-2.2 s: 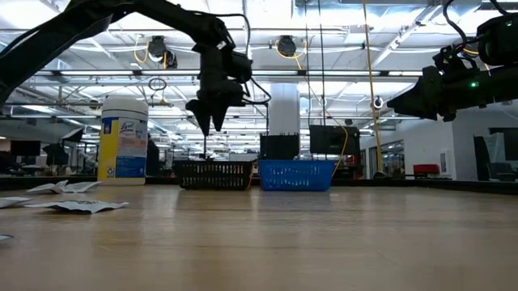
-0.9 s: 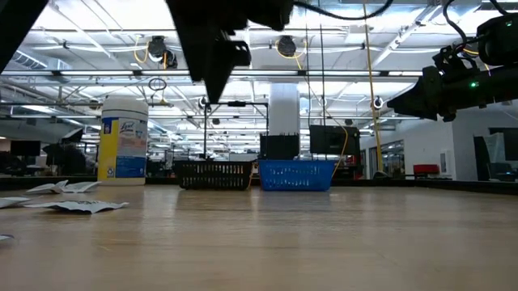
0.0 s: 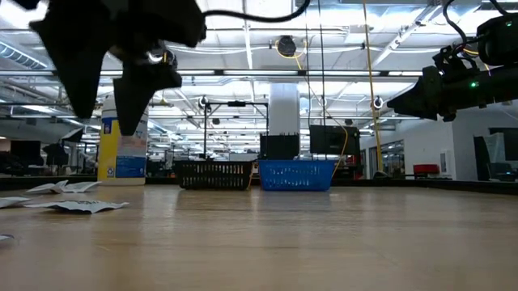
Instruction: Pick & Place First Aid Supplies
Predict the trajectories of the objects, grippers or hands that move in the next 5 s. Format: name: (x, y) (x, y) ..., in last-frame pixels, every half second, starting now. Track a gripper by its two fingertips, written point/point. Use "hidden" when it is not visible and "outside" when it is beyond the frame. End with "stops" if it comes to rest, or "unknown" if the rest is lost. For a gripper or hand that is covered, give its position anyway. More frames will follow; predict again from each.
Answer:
white first aid packet: (77, 207) (80, 205) (93, 172) (106, 139) (132, 100) (154, 95) (168, 116) (192, 135) hidden hidden hidden
robot's left gripper: (121, 133)/(77, 116) (114, 199)/(64, 202) (114, 211)/(82, 216) (100, 180)/(98, 180) (115, 91)/(114, 91) (176, 101)/(176, 100) (165, 119)/(166, 119) (191, 139)/(191, 139) (212, 164)/(212, 164) (212, 165)/(220, 164) (196, 140)/(211, 139)

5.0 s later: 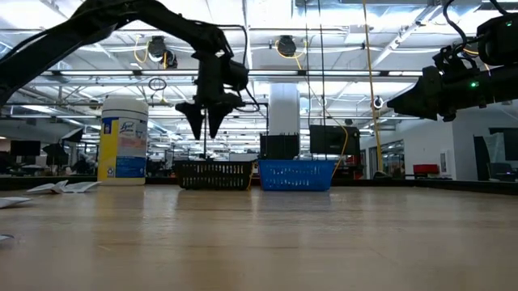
white first aid packet: (79, 187) (79, 187) (79, 187) (79, 187) (79, 187) (84, 166) (89, 146) (107, 133) (147, 131) (187, 129) hidden
robot's left gripper: (196, 140)/(211, 139) (179, 131)/(194, 129) (122, 126)/(141, 123) (87, 132)/(106, 130) (84, 170)/(102, 170) (82, 188)/(96, 190) (93, 183)/(93, 183) (110, 129)/(110, 129) (159, 121)/(159, 121) (203, 128)/(203, 128) (216, 154)/(216, 154)

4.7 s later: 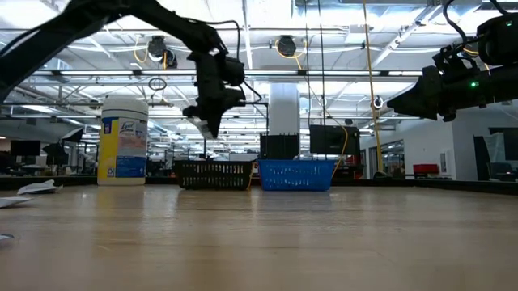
white first aid packet: (7, 202) (7, 202) (7, 202) (7, 202) (7, 202) (7, 202) (7, 202) (7, 202) (12, 196) (33, 151) (70, 113)
robot's left gripper: (214, 136)/(214, 136) (218, 161)/(218, 161) (215, 162)/(225, 160) (210, 131)/(228, 127) (206, 120)/(219, 114) (142, 113)/(150, 100) (36, 114)/(37, 100) outside outside (34, 150)/(35, 150) (51, 104)/(51, 104)

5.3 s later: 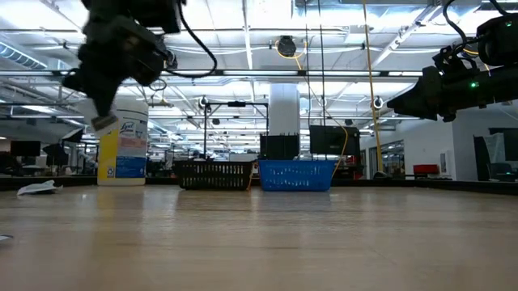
white first aid packet: (99, 116) (168, 130) (206, 145) hidden hidden hidden hidden hidden hidden hidden hidden
white first aid packet: (2, 238) (2, 238) (2, 238) (2, 238) (2, 238) (2, 238) (2, 238) (2, 238) (2, 238) (3, 206) (6, 153)
robot's left gripper: (95, 118)/(96, 117) (164, 130)/(165, 130) (210, 141)/(210, 141) (218, 160)/(222, 159) (210, 159)/(226, 155) (204, 137)/(223, 133) (166, 126)/(187, 118) (59, 113)/(74, 101) outside outside outside

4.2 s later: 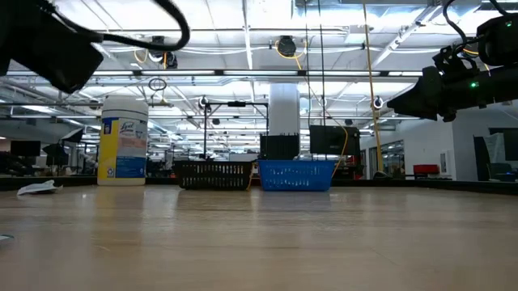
white first aid packet: (2, 238) (4, 185) (7, 132) (40, 101) (120, 104) (184, 106) hidden hidden hidden hidden hidden
robot's left gripper: outside outside outside (0, 63)/(0, 62) (120, 73)/(120, 73) (178, 114)/(178, 114) (173, 133)/(173, 133) (201, 151)/(201, 151) (204, 158)/(215, 154) (187, 128)/(202, 124) (137, 120)/(152, 114)

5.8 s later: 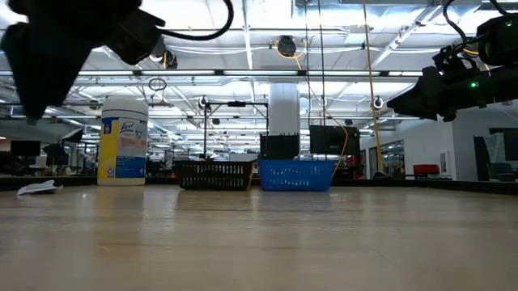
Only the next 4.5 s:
white first aid packet: hidden hidden hidden hidden (40, 150) (119, 78) (190, 116) hidden hidden hidden
robot's left gripper: (34, 118)/(53, 107) outside outside outside (53, 151)/(52, 151) (134, 78)/(133, 78) (196, 116)/(196, 116) (197, 133)/(197, 132) (221, 150)/(221, 149) (221, 160)/(229, 157)

